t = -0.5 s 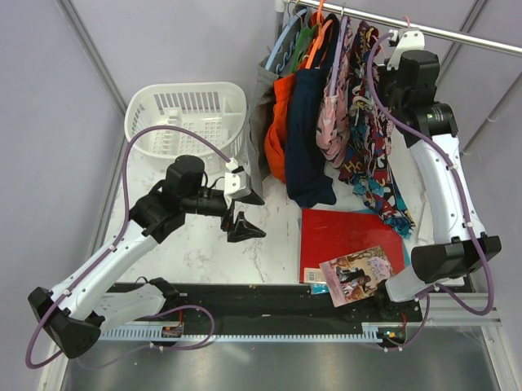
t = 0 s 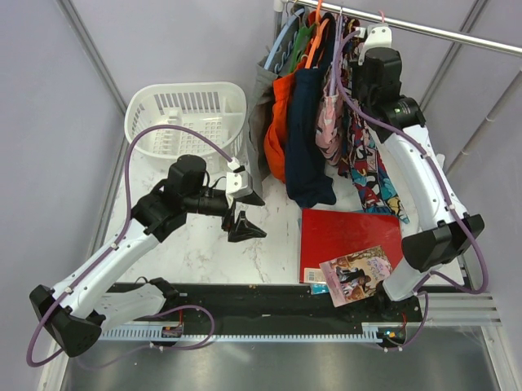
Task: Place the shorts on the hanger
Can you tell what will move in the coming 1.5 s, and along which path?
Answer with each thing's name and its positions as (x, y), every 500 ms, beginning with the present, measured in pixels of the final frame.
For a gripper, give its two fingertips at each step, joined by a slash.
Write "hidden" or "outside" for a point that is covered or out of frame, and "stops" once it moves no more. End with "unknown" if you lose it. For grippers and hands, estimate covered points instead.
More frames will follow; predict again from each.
robot's left gripper: (265, 205)/(267, 234) (263, 203)/(266, 231) (224, 166)/(240, 187) (170, 187)/(197, 196)
robot's right gripper: (364, 78)/(364, 78) (359, 85)/(389, 83) (367, 120)/(406, 113) (360, 185)/(393, 173)

